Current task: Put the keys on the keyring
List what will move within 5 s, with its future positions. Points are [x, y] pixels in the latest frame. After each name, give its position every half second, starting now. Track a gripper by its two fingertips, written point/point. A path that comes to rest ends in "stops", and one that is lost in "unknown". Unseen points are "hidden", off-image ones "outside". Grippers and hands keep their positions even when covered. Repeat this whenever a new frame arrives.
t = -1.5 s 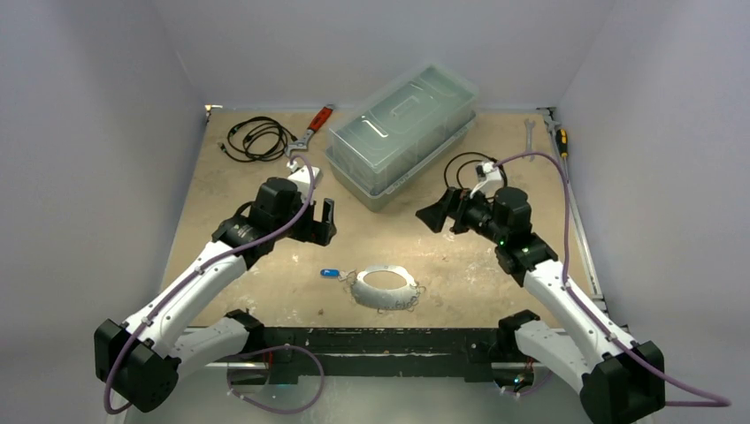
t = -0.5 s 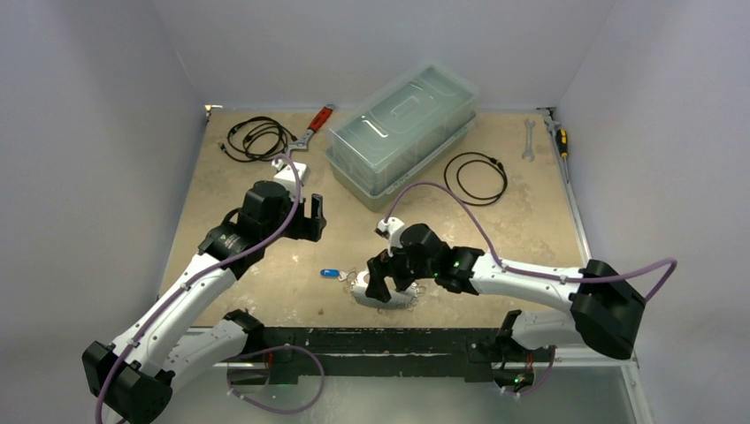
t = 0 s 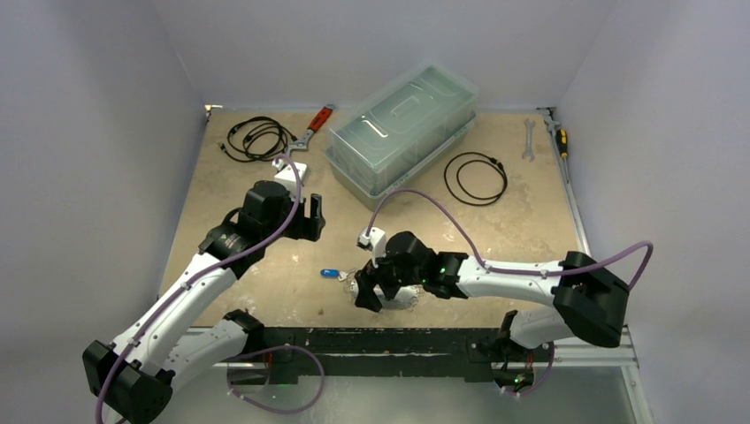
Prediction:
robot's left gripper: [296, 214]/[323, 222] [297, 215]/[323, 222] [298, 216]/[324, 223] [299, 216]/[324, 223] [299, 216]/[324, 223] [299, 220]/[324, 225] [342, 265]/[361, 274] [372, 298]/[384, 311] [378, 304]/[385, 314] [380, 306]/[386, 313] [384, 307]/[385, 309]
robot's right gripper: [356, 302]/[370, 281] [356, 303]/[362, 293] [353, 304]/[358, 294] [350, 303]/[354, 295] [347, 305]/[354, 290] [347, 278]/[362, 262] [385, 276]/[407, 273] [400, 282]/[422, 281] [413, 268]/[435, 270] stops

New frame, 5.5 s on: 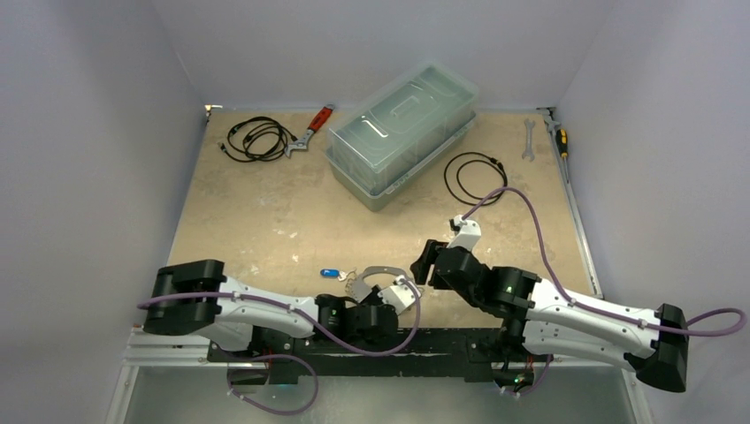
metal plate with keyrings: [382, 288] [384, 293] [380, 302] [366, 290] [373, 295] [374, 302] [375, 299] [374, 300] [374, 301] [373, 296] [371, 287]
robot's left gripper: [385, 305]/[386, 306] [384, 299]/[385, 301] [379, 289]/[380, 290] [370, 278]/[371, 280] [372, 283]/[373, 285] [375, 285]/[375, 286] [377, 286]/[378, 288] [378, 287]/[379, 288] [379, 286]/[379, 288] [376, 282]/[379, 289] [367, 265]/[380, 292]
robot's right gripper: [412, 265]/[434, 266] [403, 260]/[424, 256] [389, 271]/[401, 257] [384, 284]/[388, 268] [380, 296]/[380, 281] [378, 295]/[378, 284] [377, 297]/[377, 288] [376, 293]/[376, 289] [376, 292]/[376, 292] [375, 286]/[375, 286] [373, 277]/[373, 277]

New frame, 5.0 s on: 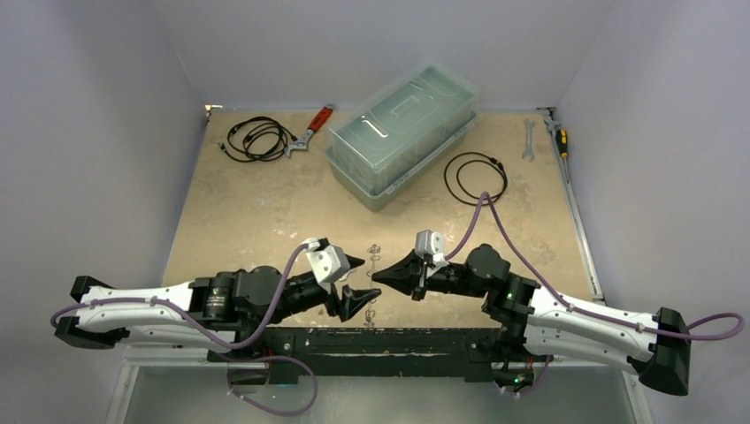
robot's left gripper: [368, 262]/[382, 290] [351, 247]/[367, 289] [343, 263]/[346, 295] [356, 275]/[355, 301] [360, 266]/[360, 289] [364, 277]/[364, 287] [365, 281]/[364, 283] [362, 276]/[362, 278] [366, 272]/[366, 274] [374, 276]/[374, 278] [375, 279]/[376, 281]

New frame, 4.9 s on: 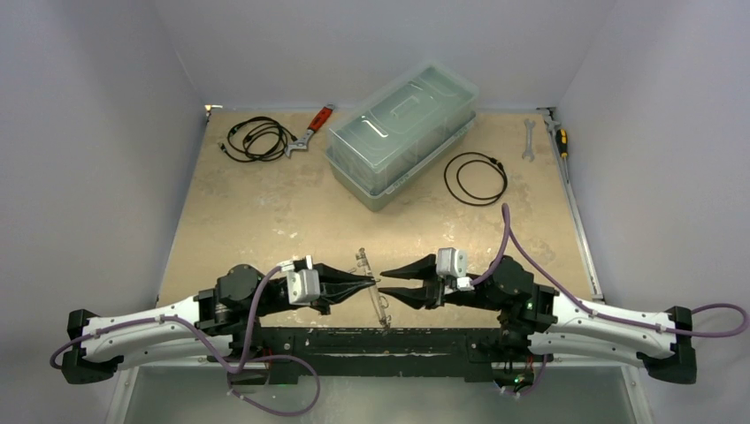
metal plate with keyrings: [374, 288] [374, 291] [374, 293] [375, 293] [376, 285] [378, 274] [379, 270] [380, 277] [381, 284] [382, 285] [390, 283]
robot's left gripper: [375, 278]/[375, 280] [376, 281]/[376, 283] [376, 281]/[377, 284] [376, 280]/[376, 282] [375, 279]/[376, 282] [361, 252]/[374, 292] [352, 244]/[371, 281] [308, 236]/[346, 245] [296, 250]/[335, 255] [305, 255]/[338, 258] [322, 261]/[345, 264]
robot's right gripper: [378, 288]/[380, 275] [376, 289]/[377, 277] [375, 288]/[376, 278] [375, 284]/[375, 284] [374, 283]/[374, 283] [375, 281]/[375, 281] [381, 261]/[381, 261] [379, 264]/[379, 264] [373, 280]/[373, 280] [381, 274]/[381, 274] [392, 272]/[392, 272]

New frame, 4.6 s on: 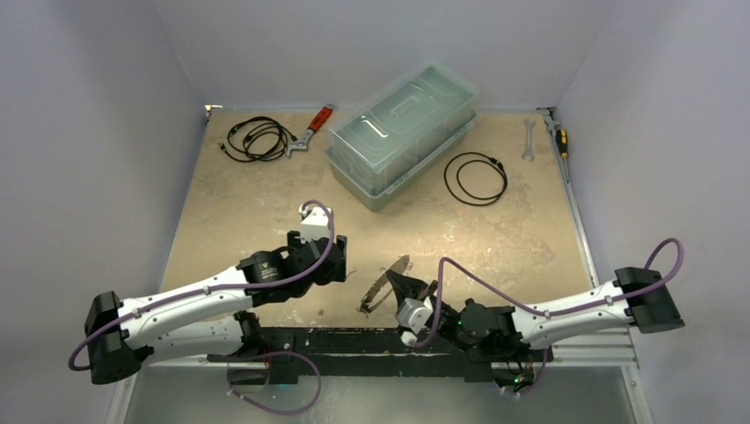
robot's left gripper: [313, 257]/[342, 261] [324, 263]/[344, 264] [329, 267]/[344, 266] [315, 275]/[333, 268] [320, 274]/[334, 266] [326, 271]/[334, 266] [324, 263]/[325, 262] [323, 257]/[335, 253] [332, 258]/[344, 258] [332, 263]/[341, 264] [335, 263]/[340, 264]

